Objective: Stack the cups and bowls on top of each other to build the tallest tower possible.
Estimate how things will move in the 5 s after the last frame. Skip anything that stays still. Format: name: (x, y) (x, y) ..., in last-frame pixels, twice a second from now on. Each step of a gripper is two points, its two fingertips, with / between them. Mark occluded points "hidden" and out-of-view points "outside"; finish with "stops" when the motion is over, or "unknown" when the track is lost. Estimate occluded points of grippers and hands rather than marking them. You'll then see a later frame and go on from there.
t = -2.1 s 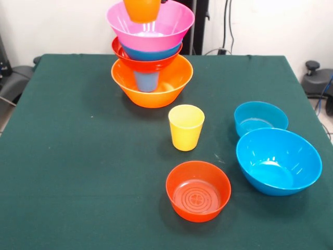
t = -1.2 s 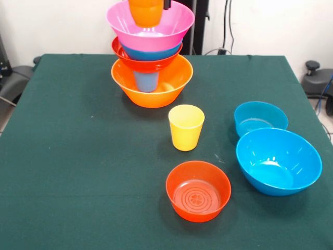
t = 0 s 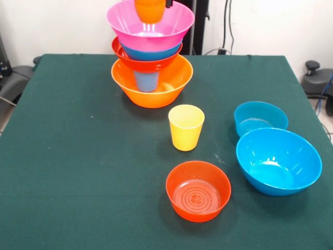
orange cup: (150, 2) (148, 4) (149, 11) (150, 11) (147, 10) (144, 10) (147, 13) (148, 17) (149, 19) stops
gripper: (167, 7)/(167, 7) (165, 9)/(165, 9) (166, 19)/(166, 19) (166, 20)/(166, 20) (162, 18)/(162, 18) (160, 18)/(160, 18) (164, 21)/(164, 21) (163, 26)/(163, 26) stops

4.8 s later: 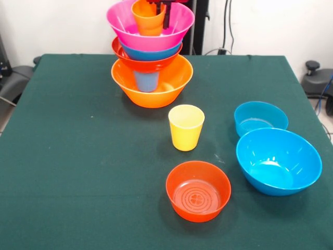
gripper: (164, 28)/(164, 28) (165, 28)/(162, 28) (169, 27)/(152, 27) (167, 26)/(151, 26) (165, 20)/(148, 20) (164, 9)/(146, 8) (168, 3)/(150, 2) outside (153, 13)/(131, 12) (146, 57)/(122, 56) (153, 91)/(129, 92)

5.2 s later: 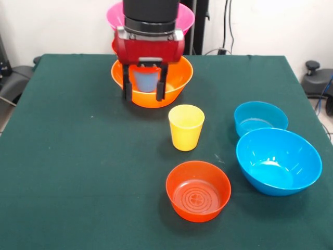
gripper: (158, 100)/(134, 101) (195, 116)/(170, 117) (242, 122)/(218, 124) (241, 125)/(217, 125) (225, 128)/(201, 127) (235, 126)/(212, 124) (252, 137)/(229, 134) (262, 150)/(239, 147) (260, 151)/(237, 147) (258, 153)/(235, 149) (257, 156)/(234, 151)

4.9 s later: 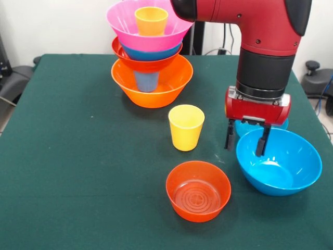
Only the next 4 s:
large blue bowl: (278, 161) (278, 161) (278, 161) (278, 161) (278, 161) (278, 161) (279, 163) (283, 165) (289, 158)
gripper: (257, 156)/(234, 151) (256, 156)/(234, 151) (255, 155)/(233, 151) (254, 153)/(232, 149) (253, 157)/(232, 153) (251, 164)/(231, 161) (251, 167)/(231, 164) (247, 165)/(245, 165) (253, 161)/(253, 161)

